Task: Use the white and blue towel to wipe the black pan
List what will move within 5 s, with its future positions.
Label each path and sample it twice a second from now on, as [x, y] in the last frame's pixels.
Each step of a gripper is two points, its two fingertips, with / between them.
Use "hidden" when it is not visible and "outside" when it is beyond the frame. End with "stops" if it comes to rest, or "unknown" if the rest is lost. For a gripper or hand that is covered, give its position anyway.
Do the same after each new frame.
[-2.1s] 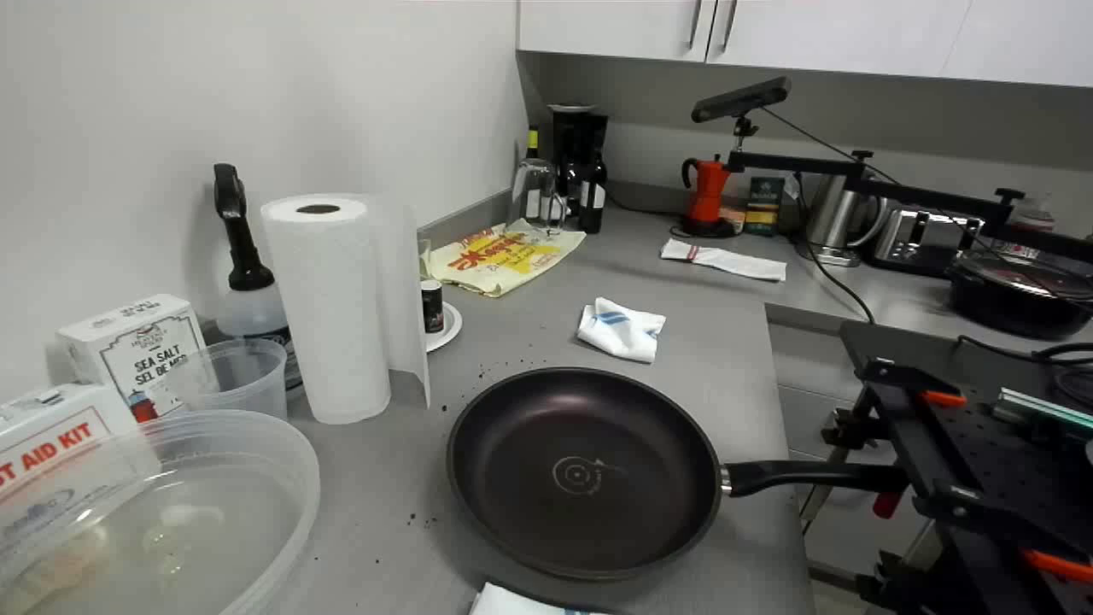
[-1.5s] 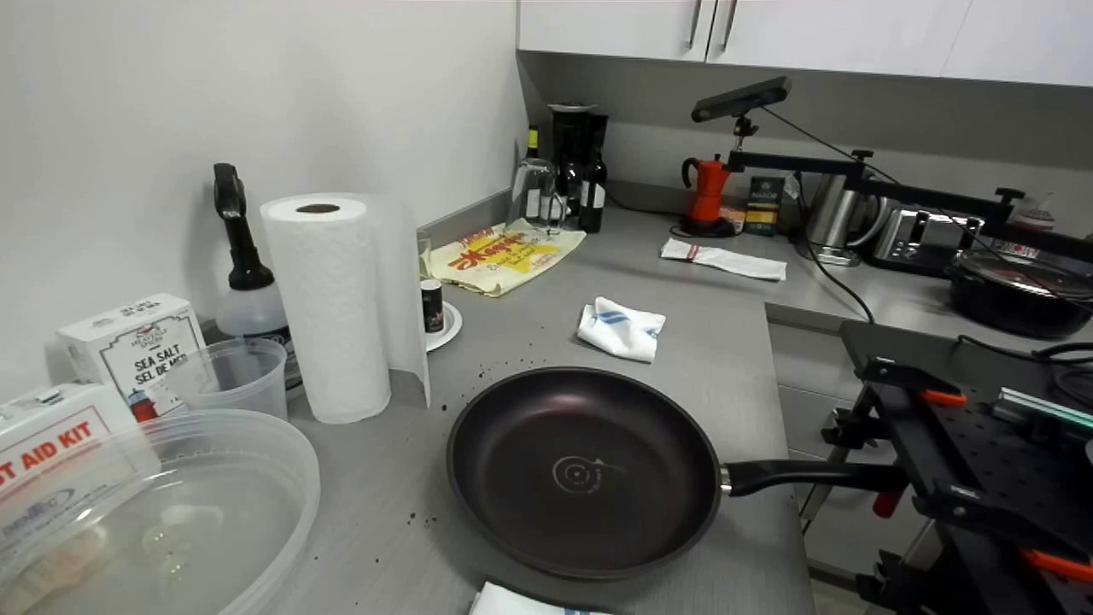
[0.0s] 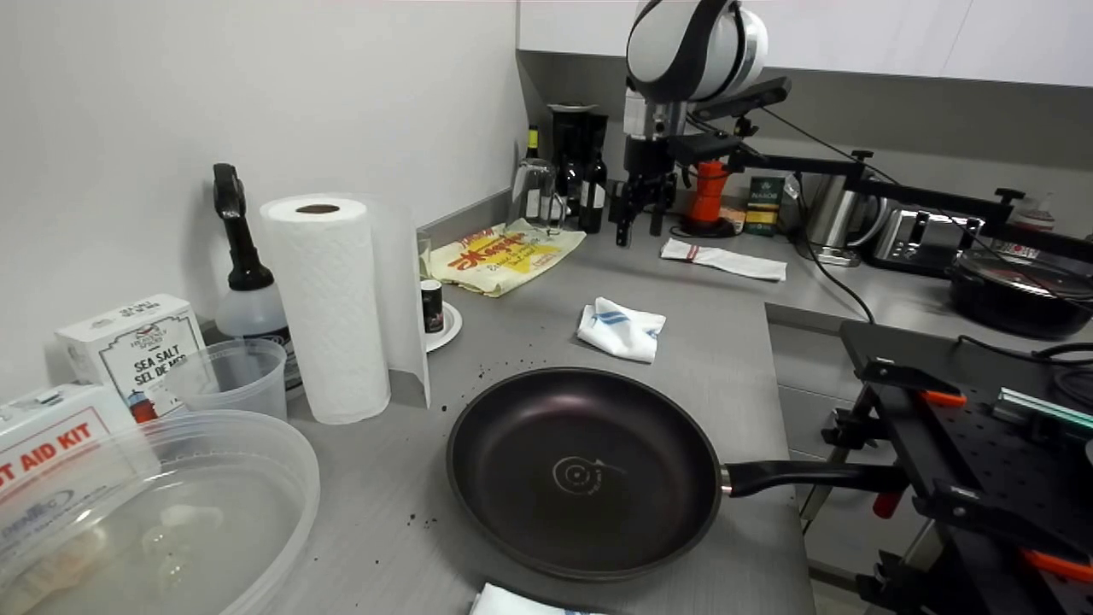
white and blue towel: [620, 330] [620, 330] [620, 330] [620, 330] [620, 330] [620, 331] [620, 330] [598, 319] [580, 307] [583, 377] [611, 433]
gripper: [655, 234]/[625, 247] [647, 268]/[613, 282] [647, 293]/[611, 307] [649, 314]/[612, 327] [643, 327]/[606, 338] [632, 335]/[614, 340] [628, 335]/[623, 336] [611, 323]/[606, 324] [589, 300]/[585, 301] [596, 378]/[592, 382] [634, 415]/[633, 422]

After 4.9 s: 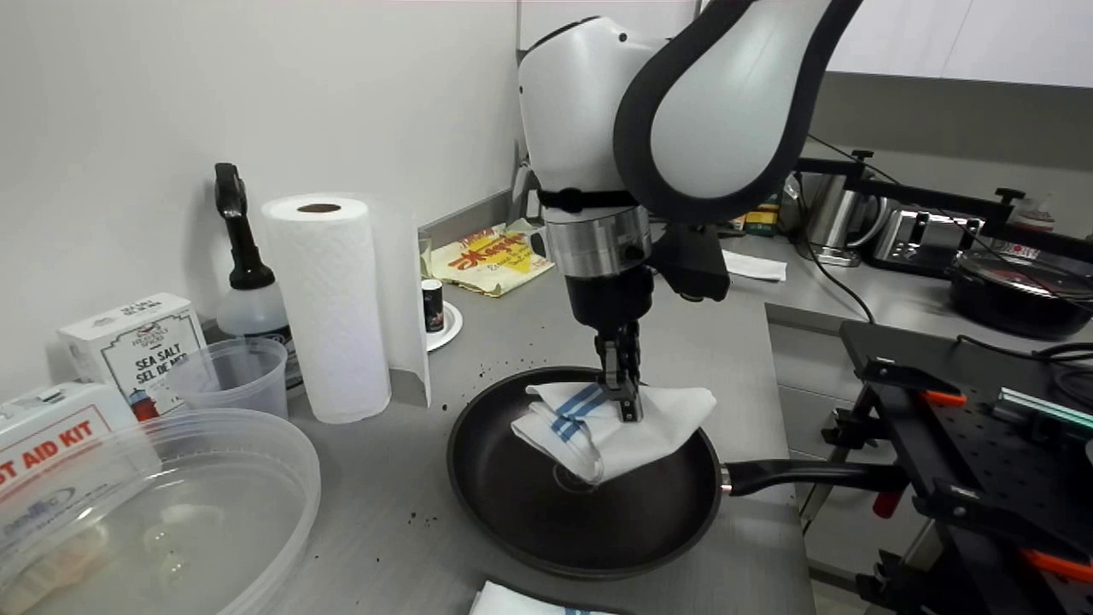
white and blue towel: [610, 429] [617, 461] [622, 485] [626, 530] [616, 561] [598, 548] [591, 530] [595, 531] [600, 527] [603, 505] [608, 467]
gripper: [630, 412]/[630, 418] [638, 442]/[637, 449] [645, 470]/[642, 475] [650, 519]/[647, 524] [636, 561]/[633, 567] [613, 552]/[610, 557] [610, 543]/[606, 548] [620, 555]/[616, 560] [627, 547]/[624, 552] [630, 521]/[628, 526] [631, 468]/[629, 473]

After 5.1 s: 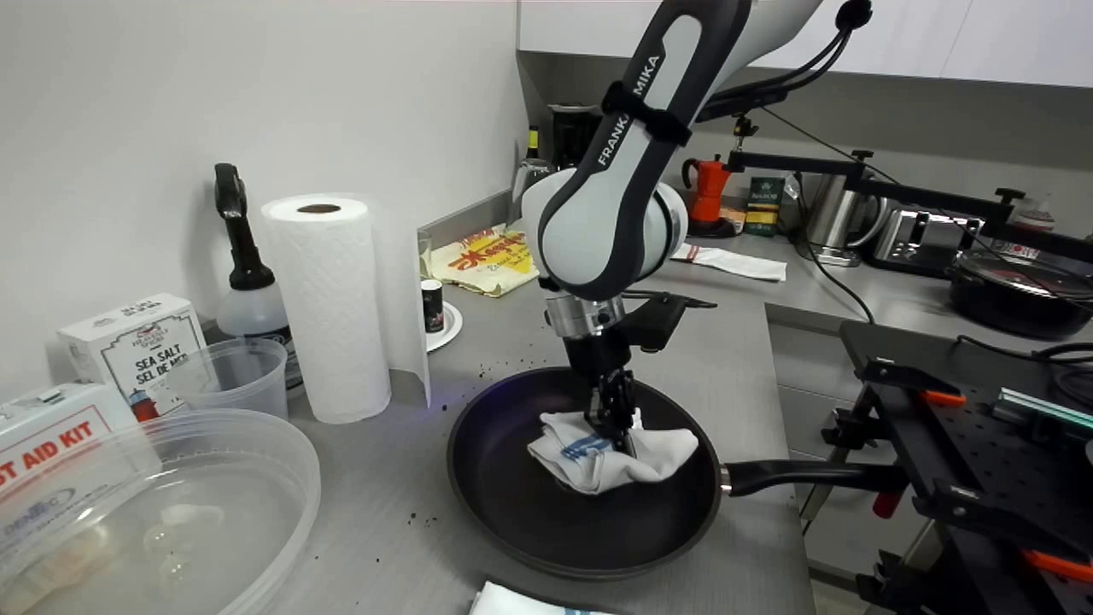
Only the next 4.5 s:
white and blue towel: [610, 453] [607, 414] [597, 373] [574, 302] [596, 248] [628, 247] [632, 284] [632, 321] [632, 338] [632, 338]
black frying pan: [601, 472] [603, 454] [600, 422] [599, 412] stops
gripper: [632, 455]/[629, 460] [627, 417]/[625, 422] [615, 374]/[614, 380] [586, 291]/[585, 297] [608, 235]/[605, 240] [644, 242]/[642, 245] [651, 284]/[648, 285] [644, 310]/[637, 313] [650, 291]/[631, 296] [668, 237]/[650, 241]

